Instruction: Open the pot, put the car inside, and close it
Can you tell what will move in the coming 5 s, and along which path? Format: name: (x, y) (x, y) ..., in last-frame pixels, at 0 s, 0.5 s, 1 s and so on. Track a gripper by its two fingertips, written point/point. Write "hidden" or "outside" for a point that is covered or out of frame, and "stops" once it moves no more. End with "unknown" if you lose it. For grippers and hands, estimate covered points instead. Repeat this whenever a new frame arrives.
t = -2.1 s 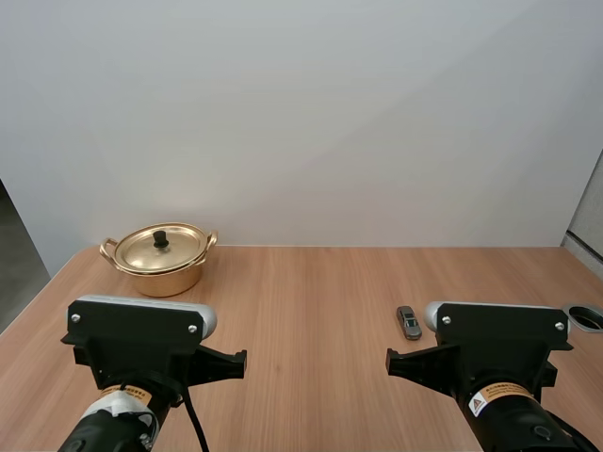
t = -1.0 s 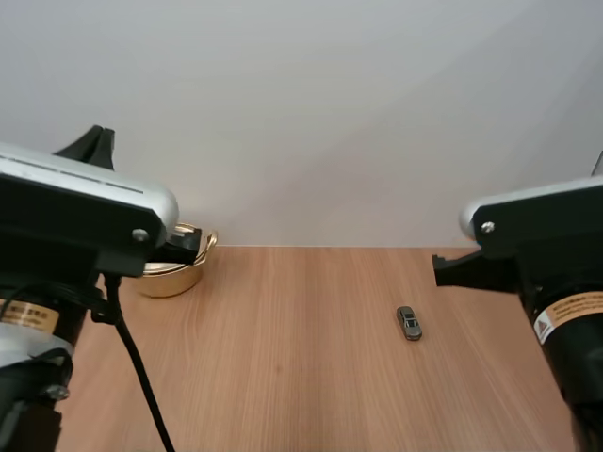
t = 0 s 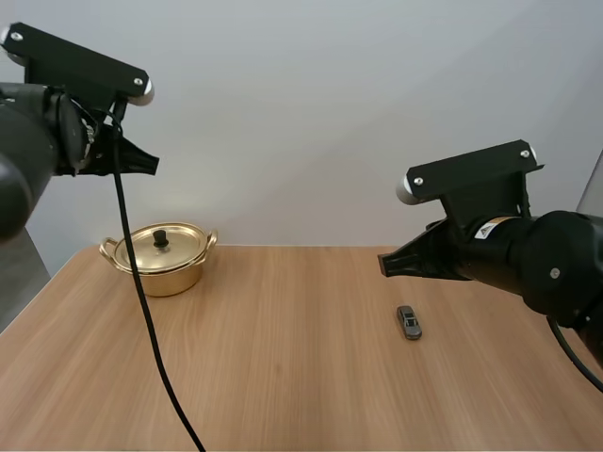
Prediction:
gold pot lid with black knob: (161, 248) (161, 248) (161, 248) (161, 248) (161, 248) (161, 248) (160, 231) (142, 140) (111, 32) (105, 0) (105, 0)
robot's left gripper: (70, 137)/(95, 145) (104, 184)/(141, 196) (121, 197)/(154, 206) (129, 223)/(159, 232) (145, 225)/(173, 231) (148, 233)/(175, 238) (154, 233)/(167, 235) (130, 127)/(147, 128) outside outside outside
robot's right gripper: (430, 239)/(430, 239) (425, 244)/(425, 244) (425, 252)/(425, 252) (425, 252)/(425, 252) (430, 252)/(430, 252) (430, 252)/(430, 252) (432, 253)/(432, 253) (424, 258)/(425, 257) (398, 271)/(432, 267) (393, 283)/(431, 279) (393, 303)/(429, 297)

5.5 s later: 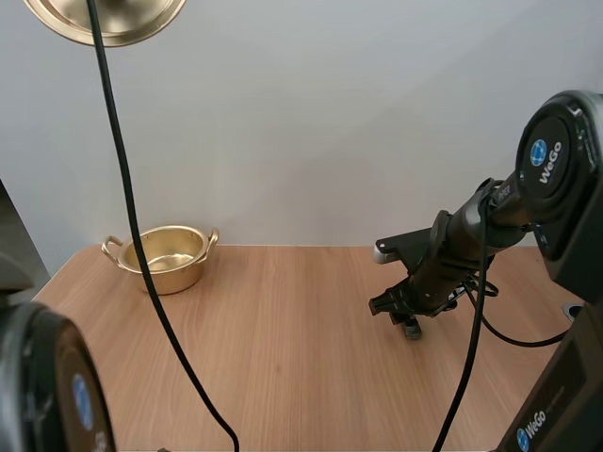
gold pot lid with black knob: (105, 0) (104, 0) (101, 0) hidden hidden hidden (57, 16) (86, 107) (129, 182) (154, 216) (157, 242)
small gray toy car: (409, 323) (402, 293) (337, 223) (259, 186) hidden hidden (158, 267) (154, 269) (154, 269) (154, 269) hidden
robot's left gripper: outside outside outside outside outside outside outside (64, 93)/(88, 98) (118, 183)/(135, 184) (145, 204)/(160, 207) (148, 228)/(162, 230)
robot's right gripper: (393, 316)/(424, 309) (400, 308)/(417, 302) (331, 214)/(346, 207) (193, 198)/(209, 187) (163, 233)/(177, 222) (162, 246)/(175, 234) (169, 239)/(174, 234) (239, 144)/(239, 144) (318, 101)/(318, 101) (346, 63)/(346, 62) (373, 50)/(373, 50)

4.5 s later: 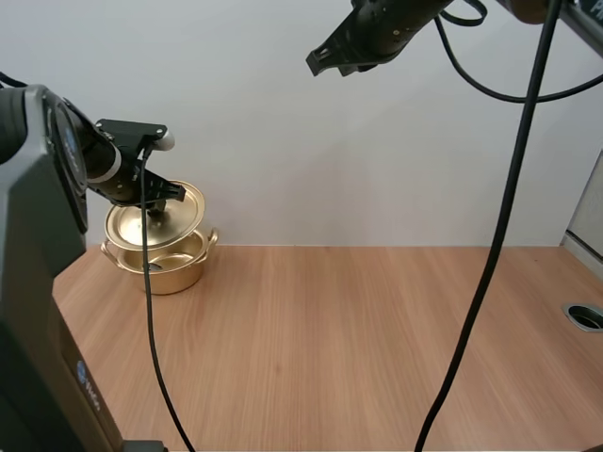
gold pot lid with black knob: (154, 216) (157, 242) (166, 243) (162, 242) (165, 248) (164, 249) hidden hidden hidden (164, 249) (164, 249)
robot's left gripper: (145, 204)/(160, 207) (148, 228)/(162, 230) (157, 230)/(170, 232) (156, 232)/(169, 234) (153, 233)/(176, 235) (152, 185)/(188, 190) (160, 117)/(205, 117) (149, 157)/(201, 157) (153, 221)/(215, 231) (121, 267)/(185, 268) (149, 273)/(209, 279)
robot's right gripper: (346, 63)/(346, 62) (373, 50)/(373, 50) (376, 53)/(376, 53) (377, 52)/(377, 52) (377, 52)/(377, 52) (380, 48)/(380, 48) (384, 28)/(384, 28) (383, 55)/(383, 55) (432, 183)/(432, 183) (475, 172)/(475, 172) (451, 276)/(451, 276)

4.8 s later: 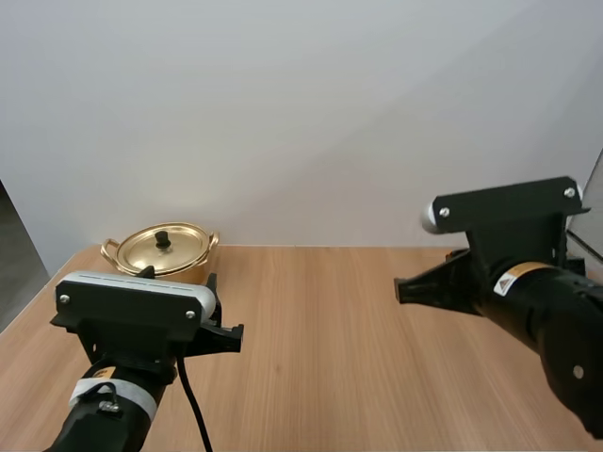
robot's left gripper: (151, 273)/(211, 279) (142, 269)/(204, 275) (142, 269)/(204, 275) (143, 269)/(204, 275) (143, 269)/(204, 275) (143, 269)/(204, 275) (143, 269)/(204, 279) (166, 303)/(223, 315) (151, 317)/(209, 321) (155, 320)/(211, 316) (153, 321)/(209, 315)
robot's right gripper: (454, 255)/(454, 255) (444, 294)/(444, 294) (418, 306)/(418, 306) (420, 332)/(420, 332) (426, 330)/(426, 330) stops

